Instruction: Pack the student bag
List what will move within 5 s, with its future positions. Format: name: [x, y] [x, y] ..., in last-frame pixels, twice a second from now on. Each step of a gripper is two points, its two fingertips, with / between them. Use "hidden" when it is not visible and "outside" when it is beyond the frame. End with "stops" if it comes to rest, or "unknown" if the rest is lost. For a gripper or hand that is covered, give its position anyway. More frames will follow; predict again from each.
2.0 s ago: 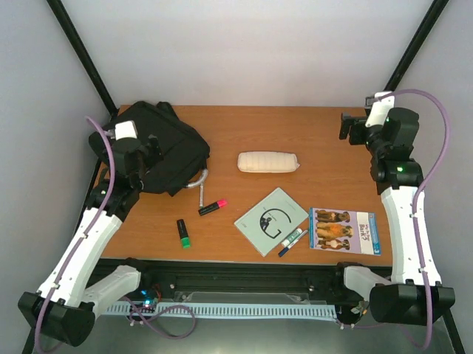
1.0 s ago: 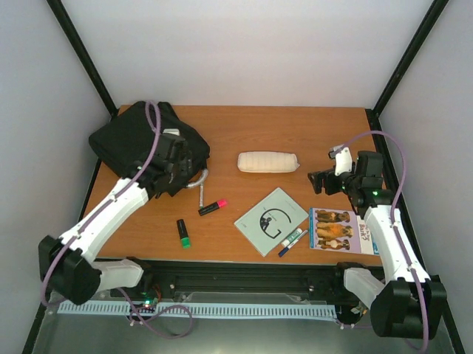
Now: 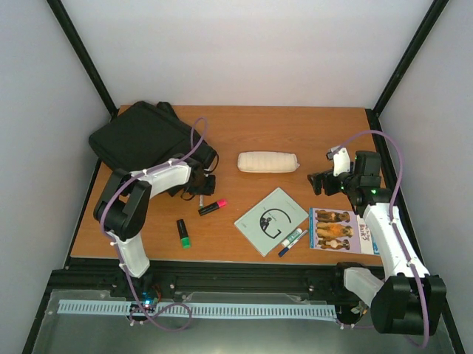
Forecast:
black backpack: [150, 148] [150, 148] [150, 148] [150, 148] [150, 148] [150, 148] [149, 148] [147, 148] [163, 151] [184, 154] [186, 156]
pink highlighter: [212, 207] [214, 208] [226, 216] [236, 217] [235, 216] stops
thin silver pen: [201, 193] [205, 194] [225, 204] [239, 203] stops
robot's left gripper: [202, 191]/[209, 192] [202, 196]/[206, 196] [225, 207]/[227, 207] [239, 207]/[241, 208] [212, 169]/[230, 175] [188, 152]/[207, 158] [197, 142]/[211, 147] [200, 148]/[201, 148] [228, 163]/[228, 163] [227, 176]/[228, 176] [223, 161]/[238, 173]

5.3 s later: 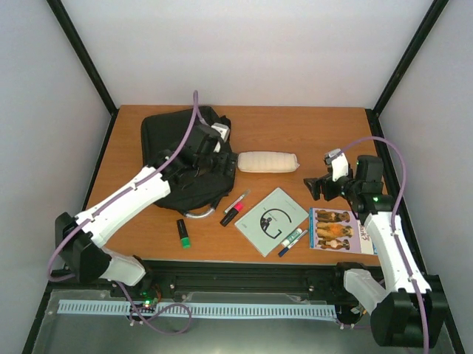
robot's left gripper: [208, 150]/[236, 159] [210, 161]/[238, 166] [235, 177]/[255, 180] [242, 200]/[259, 203] [245, 209]/[263, 213] [248, 211]/[265, 216] [248, 212]/[266, 216] [248, 213]/[265, 217] [249, 211]/[267, 215] [246, 210]/[264, 214] [247, 214]/[264, 217]
robot's right gripper: [305, 181]/[328, 170] [308, 186]/[325, 172] [312, 214]/[320, 204] [310, 225]/[317, 214] [304, 214]/[311, 205] [300, 196]/[311, 182] [310, 226]/[319, 207] [303, 210]/[313, 196] [289, 190]/[300, 180] [298, 193]/[312, 182] [293, 213]/[302, 207]

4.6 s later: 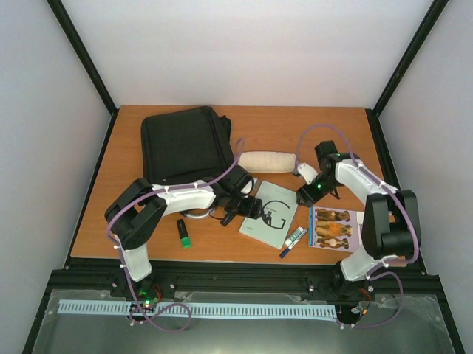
pale green book with a large G: [271, 215] [270, 214] [276, 202] [276, 201] [276, 201] [277, 200] [278, 198] [278, 198] [279, 198] [277, 194] [267, 175]
white marker with blue cap: [293, 243] [293, 243] [299, 248] [303, 251] stops
robot's left gripper: [246, 211]/[263, 215] [248, 213]/[265, 217] [254, 210]/[271, 212] [245, 213]/[263, 212] [248, 209]/[263, 204] [261, 204]/[274, 197] [262, 201]/[272, 196] [264, 202]/[272, 197] [266, 202]/[272, 198] [267, 199]/[270, 197] [253, 179]/[256, 177]
robot's right gripper: [298, 203]/[311, 194] [289, 208]/[298, 203] [282, 189]/[291, 186] [287, 196]/[297, 194] [289, 200]/[297, 199] [288, 199]/[296, 198] [286, 199]/[293, 198] [285, 199]/[293, 198] [285, 198]/[293, 198] [294, 190]/[302, 191] [302, 173]/[312, 169]

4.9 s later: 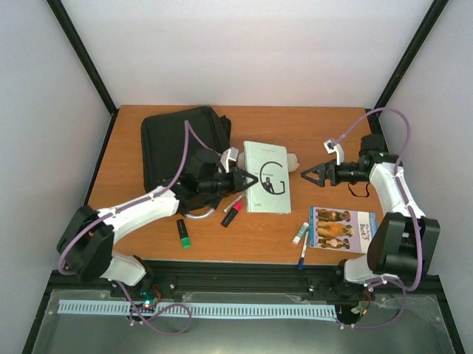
pale green book with a large G: [267, 178] [271, 159] [276, 148] [277, 145] [281, 149] [291, 161] [294, 168] stops
robot's left gripper: [254, 181]/[257, 180] [254, 163]/[257, 163] [259, 154]/[261, 153] [259, 149]/[262, 148] [244, 152]/[256, 148] [200, 172]/[218, 175] [183, 186]/[200, 196] [183, 194]/[196, 207] [201, 189]/[203, 190] [205, 185]/[217, 196] [218, 183]/[229, 194]
robot's right gripper: [302, 175]/[313, 170] [304, 157]/[304, 154] [292, 167]/[288, 165] [291, 164]/[290, 164] [295, 165]/[294, 165] [298, 184]/[300, 184] [303, 184]/[306, 183] stops

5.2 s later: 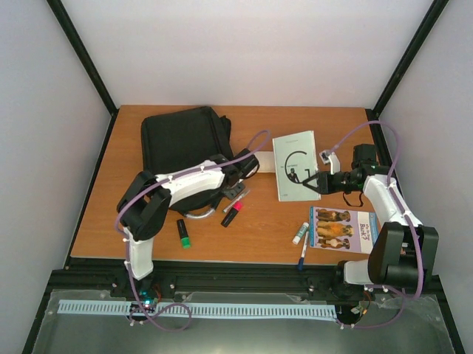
black backpack: [187, 158] [186, 156] [186, 156] [186, 156] [185, 154] [183, 151] [191, 152] [197, 153] stops
cream pencil case: [268, 162] [271, 162] [271, 162] [271, 162] [271, 162] [271, 162] [276, 161] [279, 160] stops
robot's left gripper: [223, 182]/[230, 190] [242, 164]/[242, 164] [220, 170]/[235, 181] [215, 176]/[228, 188] [220, 180]/[230, 189] [225, 178]/[226, 179] [241, 173]/[241, 173] [226, 169]/[238, 179] [205, 186]/[217, 197] [208, 189]/[211, 191] [209, 173]/[209, 173]

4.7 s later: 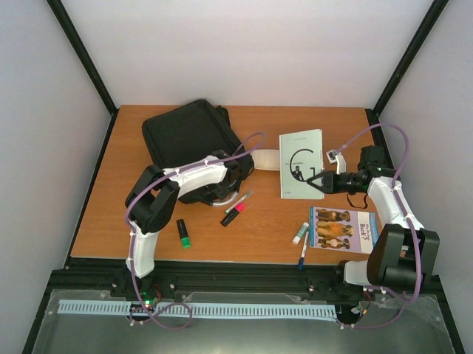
pale green book with a large G: [302, 164] [282, 174] [262, 183] [244, 192] [239, 192] [237, 189] [232, 183] [227, 179] [227, 178] stops
thin silver pen: [239, 202] hidden hidden hidden hidden hidden [248, 211] stops
robot's left gripper: [209, 187]/[209, 187] [210, 163]/[210, 163] [209, 155]/[209, 155] [212, 155]/[212, 155] [211, 150]/[211, 150] [210, 145]/[210, 145] [216, 148]/[216, 148] [216, 148]/[216, 148] [217, 151]/[217, 151] [212, 150]/[212, 150] [208, 149]/[208, 149]
robot's right gripper: [309, 181]/[311, 181] [290, 181]/[292, 181] [269, 199]/[270, 200] [255, 195]/[257, 197] [250, 198]/[252, 200] [248, 192]/[250, 194] [240, 185]/[241, 187] [236, 179]/[237, 181] [235, 179]/[240, 184] [245, 185]/[253, 186] [250, 199]/[254, 189]

